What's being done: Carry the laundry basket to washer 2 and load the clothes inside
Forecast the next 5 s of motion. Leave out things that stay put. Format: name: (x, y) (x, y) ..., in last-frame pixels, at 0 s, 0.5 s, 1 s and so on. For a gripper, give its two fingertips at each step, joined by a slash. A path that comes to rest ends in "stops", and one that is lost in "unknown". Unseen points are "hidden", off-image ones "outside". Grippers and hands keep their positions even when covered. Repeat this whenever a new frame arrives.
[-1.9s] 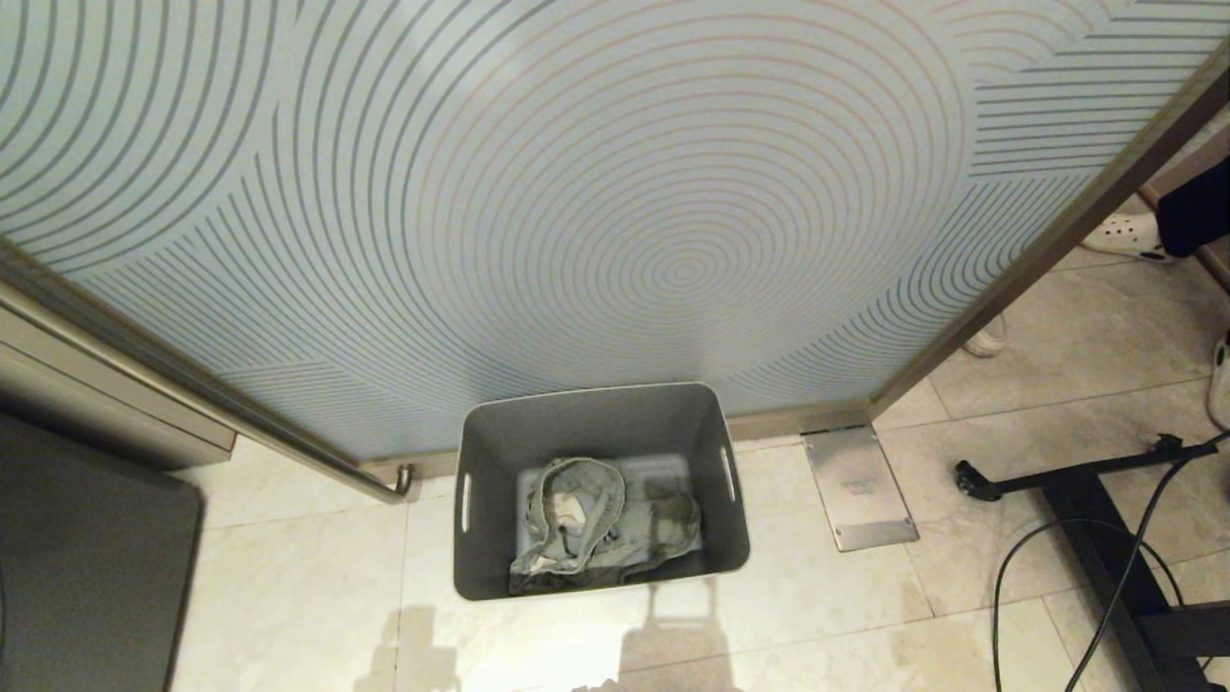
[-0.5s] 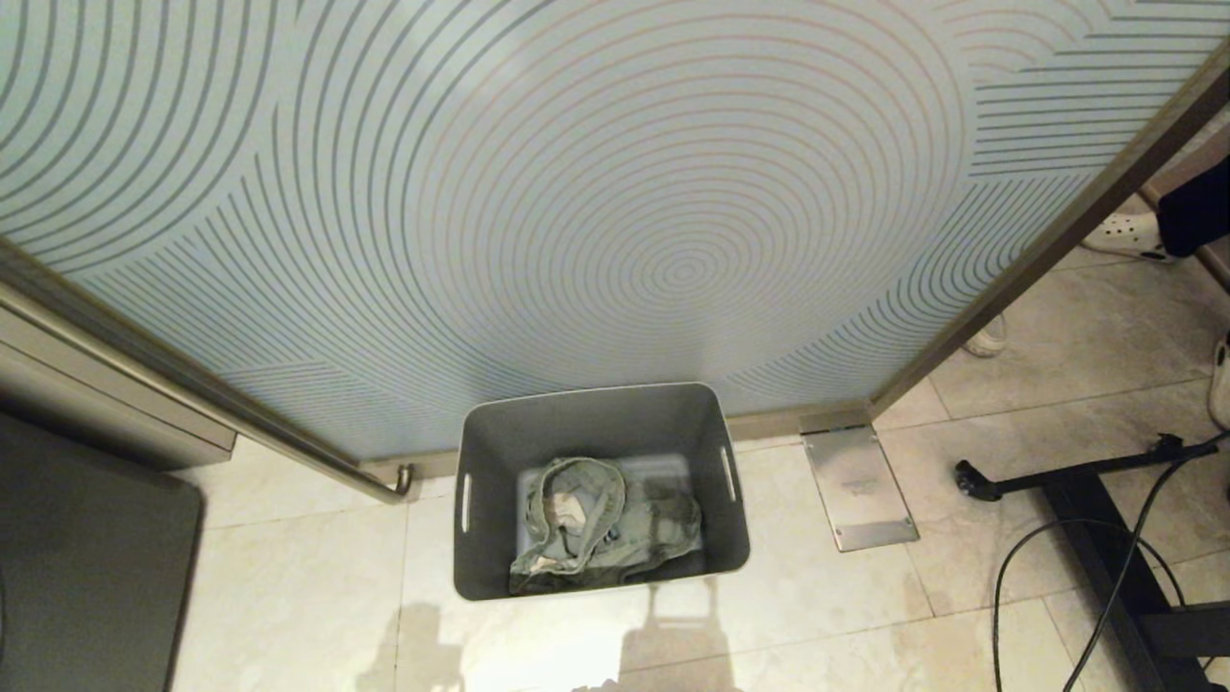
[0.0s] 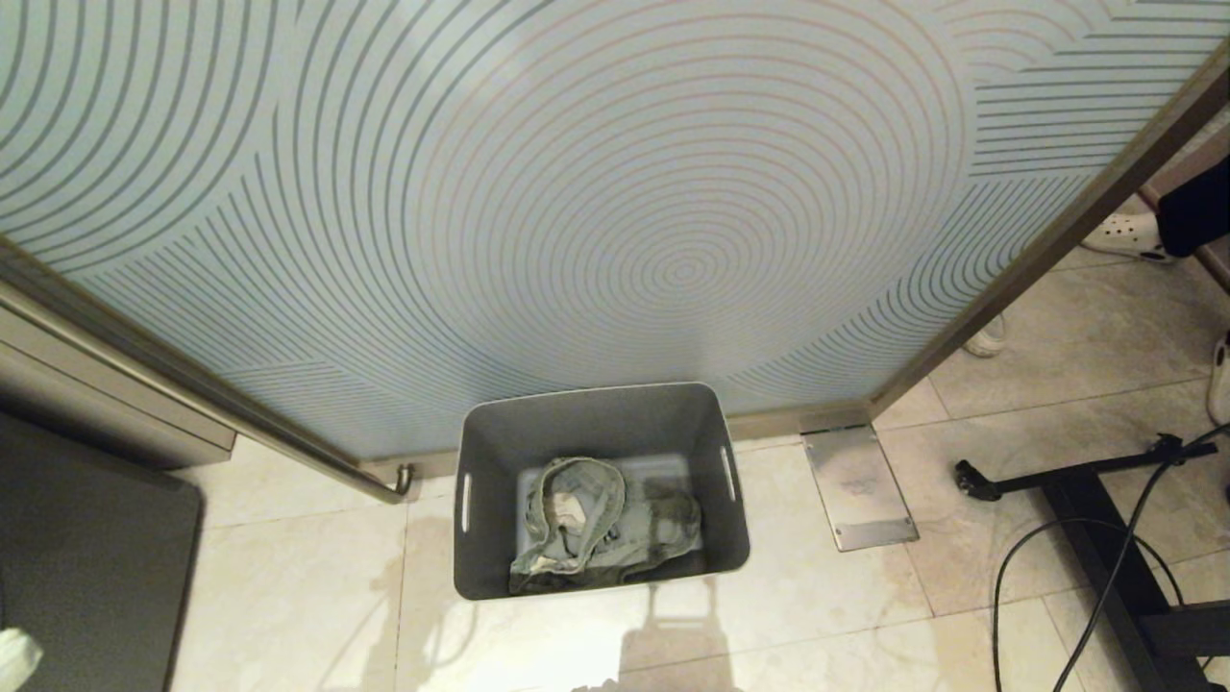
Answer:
robot's left gripper: (10, 614)/(15, 615) (265, 477)/(269, 477) (335, 469)/(339, 469) (353, 479)/(356, 479) (363, 507)/(366, 507) (372, 550)/(375, 550) (396, 574)/(399, 574) (398, 578)/(424, 577) (390, 576)/(451, 575) (421, 564)/(487, 560) (434, 556)/(498, 551)
robot's right gripper: outside (1100, 506)/(1104, 506) (1024, 500)/(1028, 500) (945, 466)/(948, 466) (858, 442)/(861, 442) (815, 428)/(818, 428) (794, 424)/(796, 424) (775, 416)/(789, 418) (750, 405)/(799, 415) (717, 408)/(775, 421) (677, 410)/(738, 427)

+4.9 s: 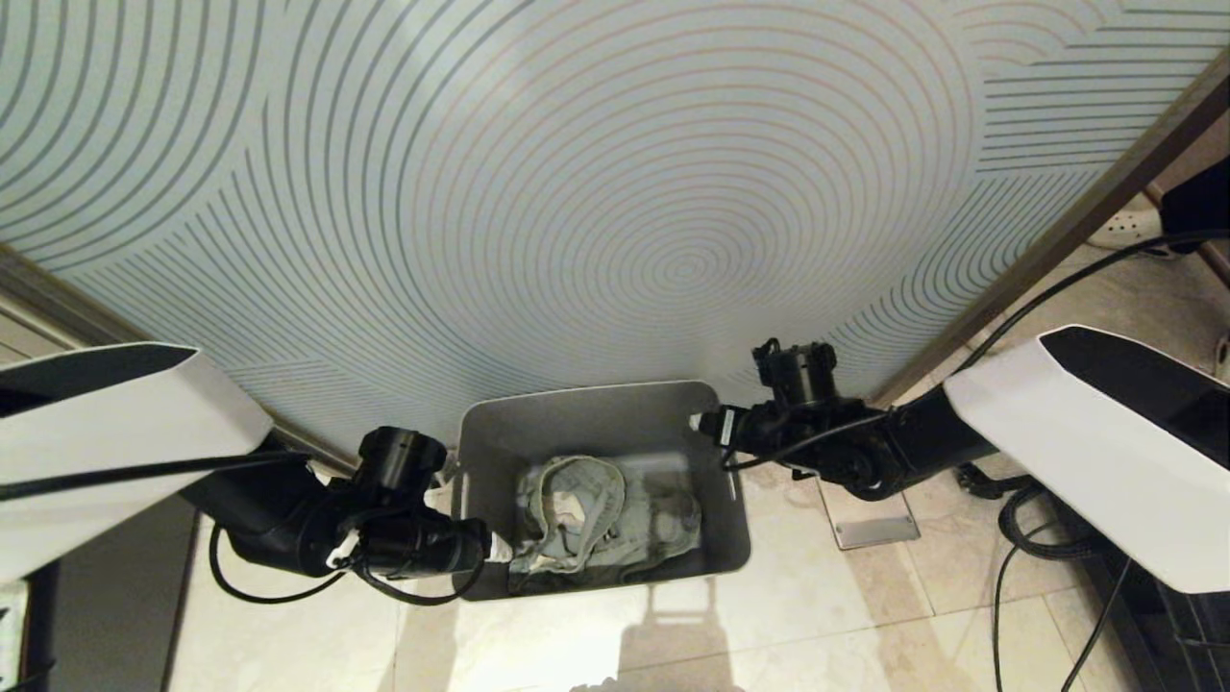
robot's right gripper: (691, 410)/(752, 425) (644, 425)/(708, 443) (655, 469)/(723, 483) (653, 498)/(725, 510) (656, 522)/(730, 531) (666, 535)/(742, 542) (683, 558)/(761, 563) (692, 560)/(770, 564) (692, 561)/(770, 565) (712, 562)/(749, 564) (728, 563)/(733, 563)

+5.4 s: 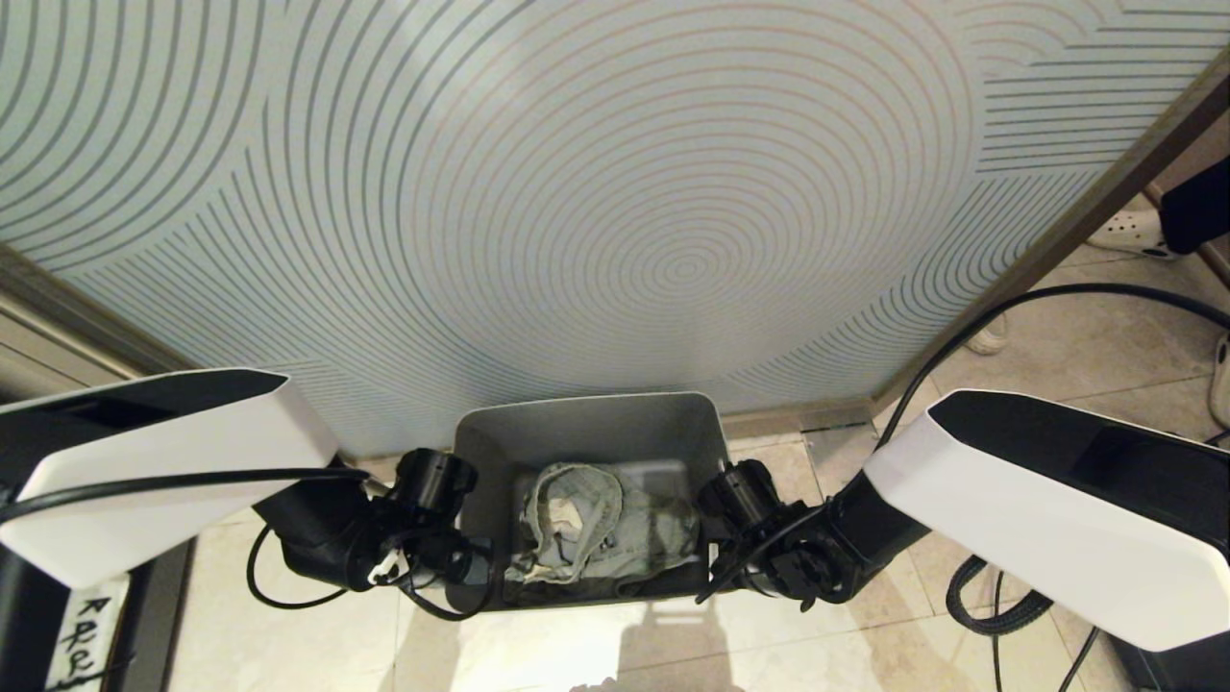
gray laundry basket: (596, 502) (598, 502) (594, 503) (577, 522) (564, 535) (556, 543) (553, 546) (552, 547) (551, 549) (545, 551) (536, 558)
gray-green garment: (596, 531) (598, 531) (594, 534) (582, 555) (574, 569) (569, 577) (567, 579) (567, 581) (566, 583) (562, 587) (556, 593)
robot's left gripper: (435, 562)/(476, 564) (453, 565)/(458, 565) (449, 559)/(454, 559) (432, 573)/(437, 573) (415, 584)/(420, 584) (397, 594)/(403, 595) (394, 592)/(399, 592) (393, 595)/(399, 595) (391, 598)/(396, 598) (385, 604)/(390, 604) (368, 611)/(374, 611)
robot's right gripper: (728, 563)/(733, 563) (728, 563)/(733, 563) (722, 554)/(727, 554) (710, 557)/(716, 557) (704, 562)/(710, 562) (705, 579)/(711, 578) (704, 572)/(710, 571) (705, 567)/(712, 566) (706, 568)/(712, 567) (708, 570)/(714, 569) (703, 586)/(709, 584)

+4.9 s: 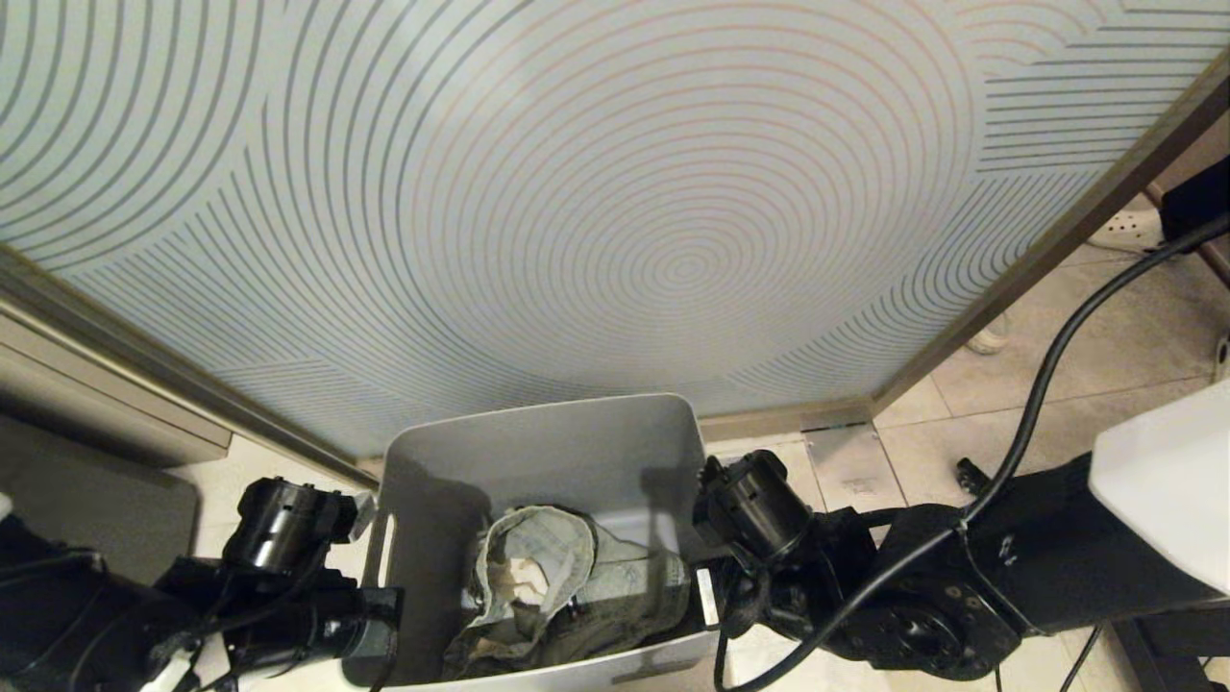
gray laundry basket: (538, 554) (530, 569) (530, 569) (533, 577) (534, 585) (534, 588) (535, 590) stops
gray-green garment: (557, 590) (553, 602) (553, 605) (556, 617) (557, 627) (557, 632) (557, 634) stops

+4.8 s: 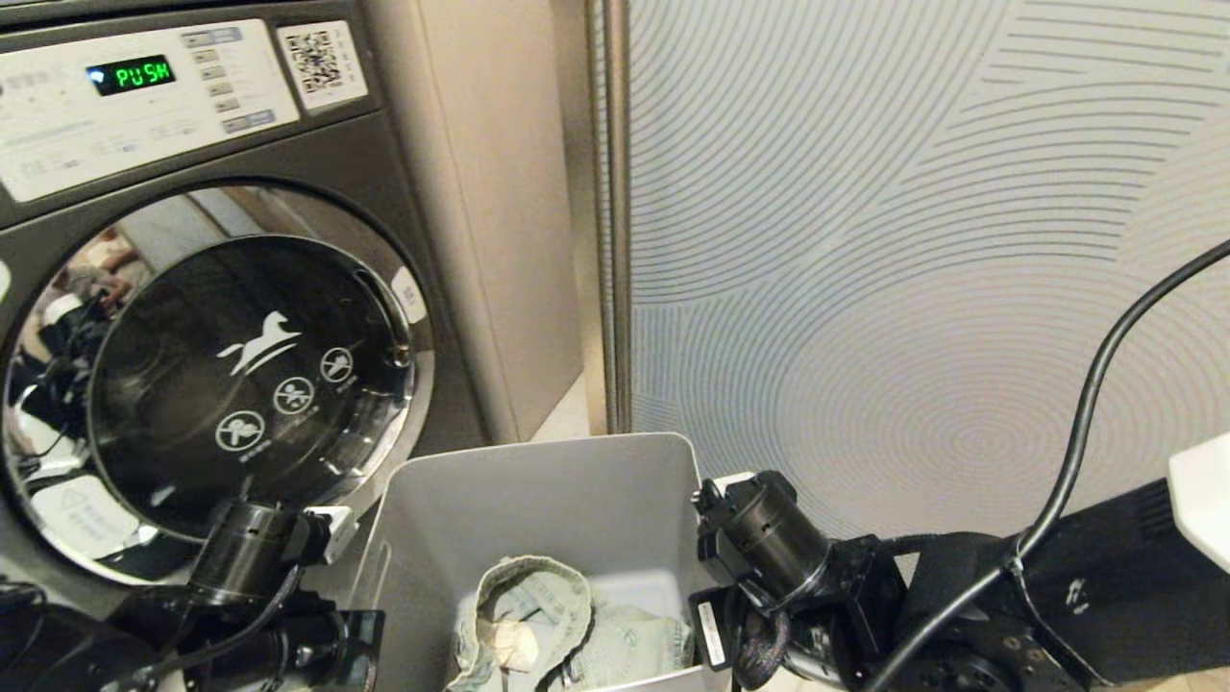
gray laundry basket: (536, 598) (536, 600) (538, 604) (536, 605) (534, 607) (542, 606) (555, 582) (567, 583) stops
gray-green garment: (557, 642) (557, 644) (557, 648) (555, 651) (553, 654) (559, 651) (571, 623) (578, 623) stops
robot's left gripper: (357, 626)/(363, 626) (357, 625)/(363, 626) (354, 632)/(360, 632) (353, 633)/(359, 633) (348, 640)/(355, 640) (352, 638)/(358, 638) (384, 601)/(389, 602) (405, 600)/(410, 601) (412, 609)/(417, 609) (418, 608)/(423, 608) (426, 604)/(431, 604)

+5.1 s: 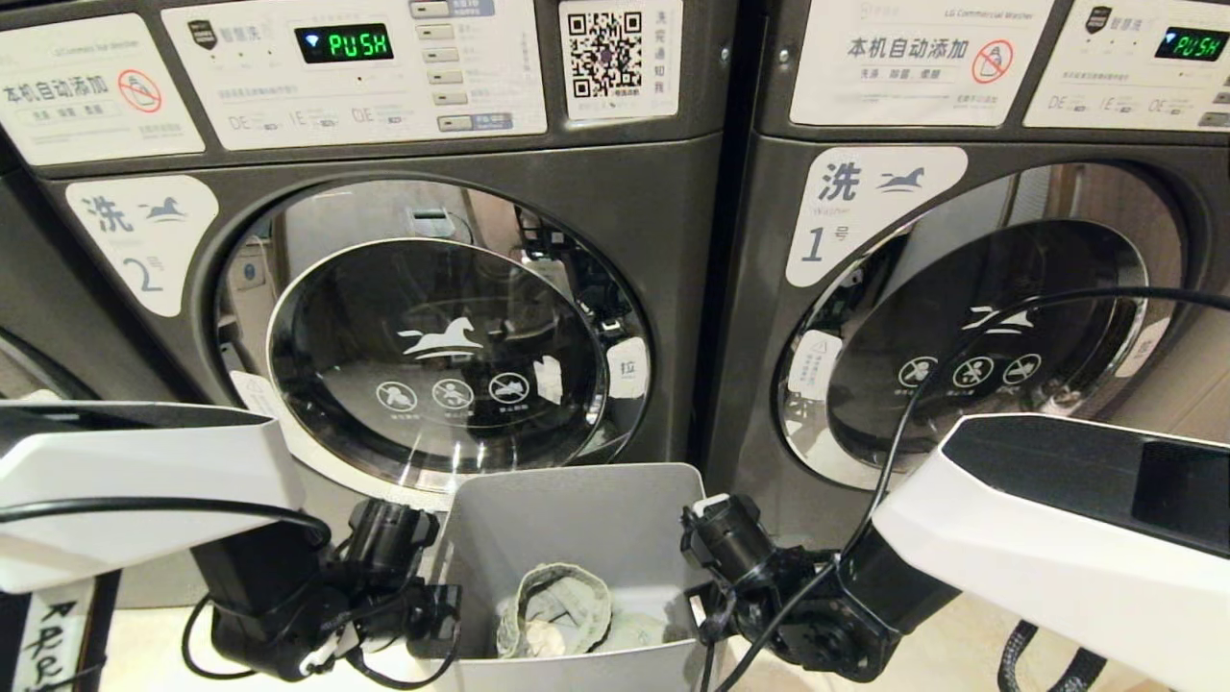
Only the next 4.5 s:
gray laundry basket: (571, 588) (569, 588) (565, 582) (567, 577) (569, 573) (571, 578) (571, 579) (571, 579) (584, 617) (584, 617)
gray-green garment: (580, 627) (580, 626) (578, 621) (580, 612) (580, 604) (580, 609) (580, 609) (580, 609) (600, 644) (600, 644)
robot's left gripper: (427, 604)/(431, 604) (425, 607)/(430, 607) (422, 607)/(427, 607) (421, 600)/(426, 601) (424, 589)/(429, 589) (423, 595)/(427, 595) (421, 597)/(426, 597) (419, 599)/(424, 600) (397, 597)/(444, 601) (385, 588)/(452, 595)
robot's right gripper: (704, 589)/(708, 588) (703, 590)/(708, 589) (704, 593)/(709, 591) (707, 593)/(712, 591) (706, 582)/(711, 580) (716, 586)/(720, 583) (717, 587)/(722, 584) (720, 587)/(724, 584) (704, 598)/(743, 577) (691, 587)/(753, 558)

